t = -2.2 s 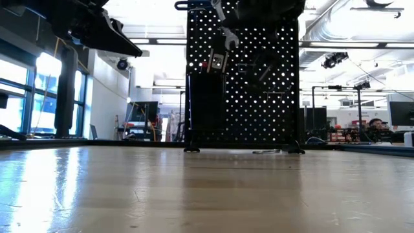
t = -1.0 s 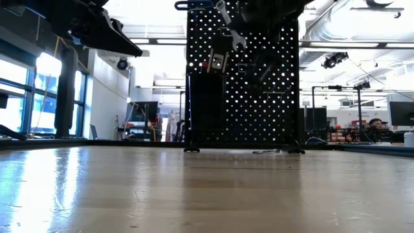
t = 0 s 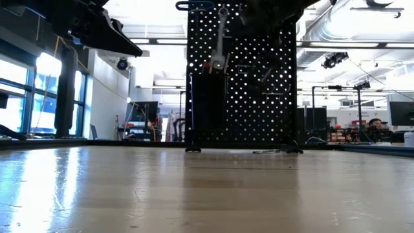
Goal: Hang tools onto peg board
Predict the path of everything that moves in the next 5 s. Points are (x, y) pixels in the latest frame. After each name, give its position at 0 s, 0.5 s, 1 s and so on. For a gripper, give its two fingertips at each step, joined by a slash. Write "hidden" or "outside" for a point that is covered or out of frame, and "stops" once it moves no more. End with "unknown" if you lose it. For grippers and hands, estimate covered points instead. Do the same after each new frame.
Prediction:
small silver combination wrench: (267, 151) (267, 151) (267, 151) (267, 151) (267, 151) (267, 151) (265, 153) (260, 157) (257, 160) stops
robot's left gripper: (142, 53)/(140, 53) (141, 53)/(138, 52) (140, 51)/(136, 51) (165, 83)/(162, 84) (188, 121)/(187, 123) (191, 117)/(191, 117) (190, 118)/(189, 118) (188, 121)/(187, 121) (190, 120)/(189, 120) (195, 111)/(194, 110) (235, 138)/(237, 139)
robot's right gripper: (229, 32)/(232, 36) (228, 21)/(230, 27) outside (300, 85)/(301, 89) (281, 134)/(285, 134) (267, 138)/(271, 138) (259, 154)/(263, 153) (258, 155)/(261, 156) (236, 105)/(237, 111) (270, 123)/(268, 123) (272, 131)/(263, 127)

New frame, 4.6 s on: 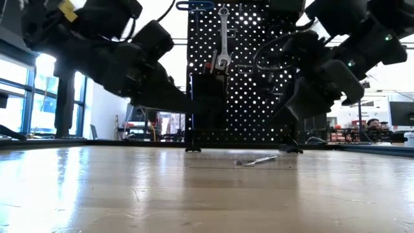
small silver combination wrench: (256, 161) (256, 161) (256, 161) (258, 161) (261, 162) (261, 162) (260, 162) (261, 162) (262, 162) stops
robot's left gripper: (201, 111)/(200, 110) (242, 142)/(244, 143) (246, 163)/(251, 165) (240, 167)/(245, 172) (241, 169)/(244, 173) (236, 178)/(236, 179) (236, 179)/(236, 179) (240, 175)/(240, 175) (242, 170)/(242, 170) (244, 156)/(243, 159) (237, 161)/(235, 164)
robot's right gripper: (270, 125)/(266, 124) (271, 133)/(262, 129) (273, 160)/(263, 156) (287, 166)/(282, 166) (276, 156)/(276, 156) (276, 147)/(276, 147) (289, 153)/(280, 151) (294, 171)/(289, 169) (291, 168)/(291, 168) (294, 150)/(294, 150) (307, 151)/(305, 150)

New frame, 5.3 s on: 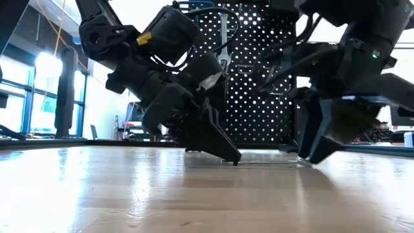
small silver combination wrench: (265, 162) (264, 162) (265, 163) (266, 163) (265, 163) (265, 163) (265, 163) (259, 163) (255, 162) (250, 162) (244, 161)
robot's left gripper: (236, 162)/(235, 163) (235, 164)/(234, 164) (236, 163)/(235, 163) (238, 161)/(237, 161) (238, 161)/(237, 161) (237, 161)/(237, 162) (237, 161)/(237, 162) (237, 161)/(236, 161) (245, 131)/(242, 131) (244, 151)/(241, 156) (240, 157)/(238, 164)
robot's right gripper: (311, 161)/(302, 156) (305, 160)/(302, 158) (302, 159)/(298, 157) (301, 159)/(298, 157) (293, 134)/(290, 133) (296, 154)/(293, 152) (296, 154)/(293, 153) (295, 169)/(292, 167) (296, 171)/(294, 170) (290, 170)/(288, 169) (282, 166)/(281, 167)

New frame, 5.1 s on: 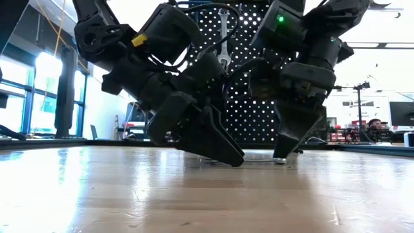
small silver combination wrench: (243, 161) (243, 161) (244, 161) (244, 161) (242, 161) (242, 161) (241, 161) (240, 161) (234, 160) (226, 159) (221, 158)
robot's left gripper: (241, 159)/(239, 166) (239, 176)/(239, 177) (239, 176)/(239, 176) (243, 167)/(243, 169) (243, 167)/(242, 170) (243, 167)/(242, 170) (243, 167)/(242, 170) (243, 162)/(241, 171) (244, 163)/(241, 172) (239, 172)/(235, 179) (236, 174)/(231, 182)
robot's right gripper: (282, 165)/(282, 166) (278, 162)/(278, 164) (275, 155)/(275, 157) (280, 157)/(280, 159) (282, 156)/(280, 159) (281, 157)/(279, 159) (281, 165)/(280, 166) (283, 168)/(283, 168) (277, 165)/(277, 165) (270, 160)/(270, 160) (257, 149)/(257, 149)

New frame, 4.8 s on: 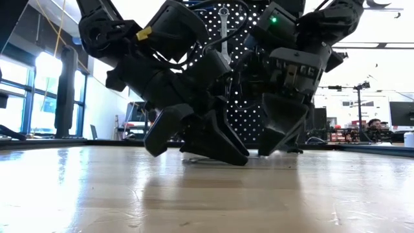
small silver combination wrench: (222, 159) (226, 159) (226, 160) (227, 160) (229, 160) (230, 160) (232, 160) (233, 160) (236, 160) stops
robot's left gripper: (235, 175)/(231, 182) (234, 175)/(231, 180) (230, 177)/(230, 177) (230, 178)/(230, 178) (237, 172)/(237, 172) (241, 168)/(241, 168) (244, 165)/(244, 165) (244, 165)/(244, 165) (247, 161)/(247, 161) (246, 151)/(245, 161) (242, 167)/(239, 174)
robot's right gripper: (262, 154)/(262, 154) (255, 146)/(255, 146) (254, 147)/(254, 147) (261, 153)/(261, 158) (266, 161)/(266, 162) (266, 146)/(266, 148) (260, 151)/(260, 153) (265, 161)/(264, 162) (275, 171)/(275, 171) (284, 175)/(284, 175) (276, 165)/(276, 165)

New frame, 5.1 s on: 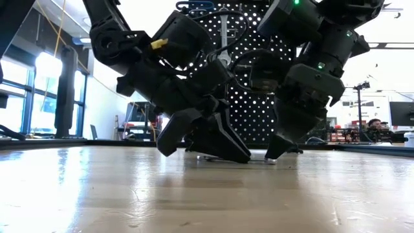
small silver combination wrench: (237, 159) (227, 159) (224, 158) (229, 157) stops
robot's left gripper: (241, 170)/(238, 175) (238, 173)/(234, 180) (234, 175)/(233, 178) (233, 175)/(233, 175) (233, 174)/(233, 175) (233, 175)/(233, 175) (238, 167)/(237, 170) (231, 171)/(226, 181) (229, 177)/(225, 182) (230, 174)/(227, 179) (232, 176)/(232, 176)
robot's right gripper: (271, 163)/(271, 163) (264, 159)/(264, 159) (259, 140)/(259, 140) (267, 148)/(267, 148) (260, 143)/(260, 145) (259, 159)/(260, 159) (271, 174)/(271, 173) (272, 174)/(272, 174) (265, 160)/(265, 160) (253, 142)/(253, 142) (254, 142)/(254, 142)

